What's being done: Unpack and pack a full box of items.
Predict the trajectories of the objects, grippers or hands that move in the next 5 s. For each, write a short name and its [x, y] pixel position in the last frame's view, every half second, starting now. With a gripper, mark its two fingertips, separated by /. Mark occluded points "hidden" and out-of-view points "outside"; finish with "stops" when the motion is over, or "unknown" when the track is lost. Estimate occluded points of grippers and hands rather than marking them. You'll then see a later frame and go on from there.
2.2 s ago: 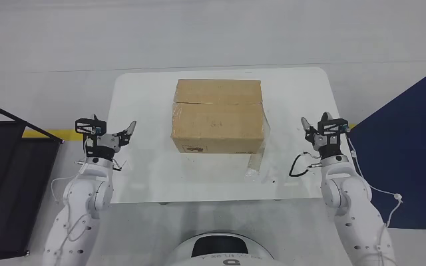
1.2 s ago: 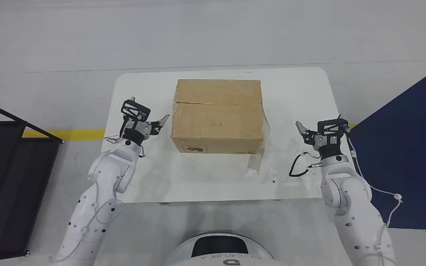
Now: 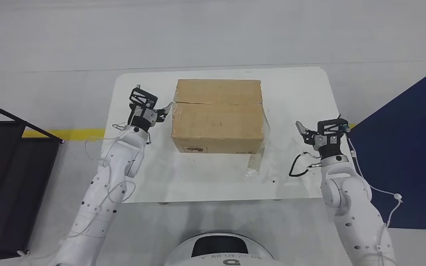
robot's left gripper: [135, 86]/[173, 104] [138, 86]/[176, 105] [145, 96]/[178, 121] [147, 113]/[177, 142] [111, 114]/[144, 131] stops
robot's right gripper: [294, 122]/[338, 115] [294, 122]/[338, 115] [294, 122]/[338, 115] [295, 122]/[338, 115] [277, 110]/[319, 101] [248, 115]/[286, 95] [255, 95]/[297, 77] [246, 76]/[288, 52] [246, 63]/[279, 34] [220, 62]/[251, 30] [220, 107]/[233, 68]

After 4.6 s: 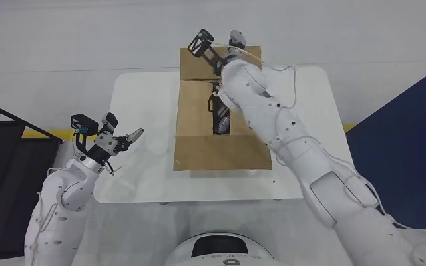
cardboard box: [222, 113] [222, 113] [218, 114] [209, 117] [205, 118] [204, 118] [204, 118] [205, 118] stops
purple-labelled spray can: [223, 126] [223, 126] [220, 126] hidden hidden hidden [209, 132] stops
small silver container: [223, 111] hidden hidden hidden [211, 115] hidden [211, 115] stops
robot's left gripper: [111, 115]/[143, 131] [111, 115]/[143, 131] [111, 115]/[143, 131] [98, 119]/[131, 133] [69, 128]/[103, 142] [70, 113]/[105, 135] [122, 73]/[150, 111] [183, 86]/[194, 125] [204, 75]/[217, 115] [195, 81]/[208, 118] [213, 67]/[229, 106]
robot's right gripper: [210, 67]/[239, 34] [222, 112]/[232, 74] [204, 120]/[214, 81] [177, 119]/[193, 78] [140, 119]/[156, 78] [137, 104]/[164, 67] [254, 103]/[301, 96] [255, 115]/[295, 109] [248, 124]/[285, 111] [251, 125]/[285, 110] [247, 130]/[278, 112]

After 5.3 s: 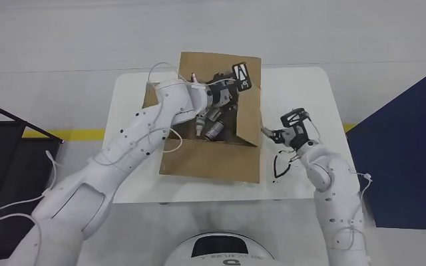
robot's left gripper: [231, 67]/[243, 109] [254, 65]/[265, 107] [256, 60]/[270, 100] [189, 35]/[223, 69] [136, 47]/[177, 76] [103, 55]/[145, 69] stops
robot's right gripper: [259, 129]/[291, 112] [310, 132]/[347, 123] [328, 129]/[365, 119] [298, 100]/[334, 80] [283, 95]/[321, 74] [226, 128]/[244, 91] [221, 125]/[240, 93] [234, 124]/[244, 101] [242, 126]/[247, 109] [243, 128]/[246, 114] [242, 123]/[246, 110]

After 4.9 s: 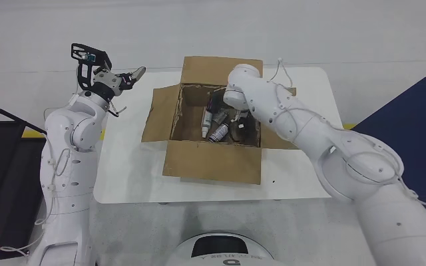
dark cylindrical container: [244, 128] [244, 128] [241, 123] [237, 110] [258, 116] [292, 130] [317, 142] [314, 144] [311, 147] stops
robot's right gripper: [241, 123]/[245, 110] [243, 126]/[246, 118] [240, 119]/[240, 119] [225, 105]/[225, 105] [281, 96]/[281, 96] [337, 126]/[337, 126] [325, 140]/[325, 141] [323, 144]/[323, 144] [317, 145]/[321, 147] [317, 120]/[350, 131] [259, 115]/[291, 91]

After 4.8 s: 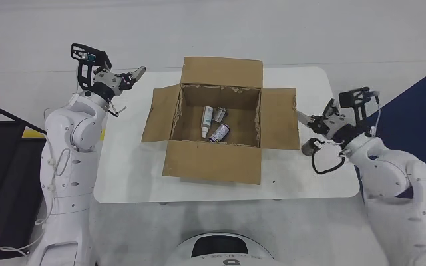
robot's right gripper: [292, 113]/[326, 103] [238, 115]/[267, 88] [225, 123]/[250, 92] [203, 137]/[225, 109] [207, 141]/[230, 119] [209, 143]/[232, 121] [208, 133]/[226, 116] [221, 119]/[221, 119] [219, 131]/[226, 120] [211, 142]/[218, 119] [212, 143]/[215, 127]

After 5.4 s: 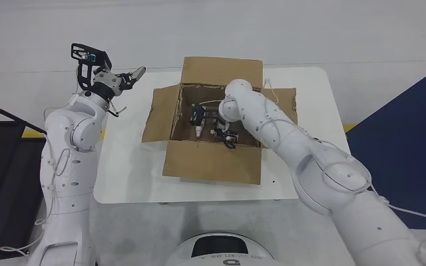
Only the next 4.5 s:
purple-labelled spray can: [224, 135] [226, 122] [233, 126] [233, 128] [234, 131] [235, 131] [236, 128] [235, 120] [235, 112] [248, 103]
robot's right gripper: [217, 135]/[218, 127] [219, 119]/[220, 114] [220, 122]/[223, 116] [227, 131]/[230, 116] [228, 138]/[230, 123] [227, 138]/[230, 121] [224, 127]/[226, 120] [213, 108]/[214, 100] [229, 110]/[231, 100] [231, 112]/[233, 103]

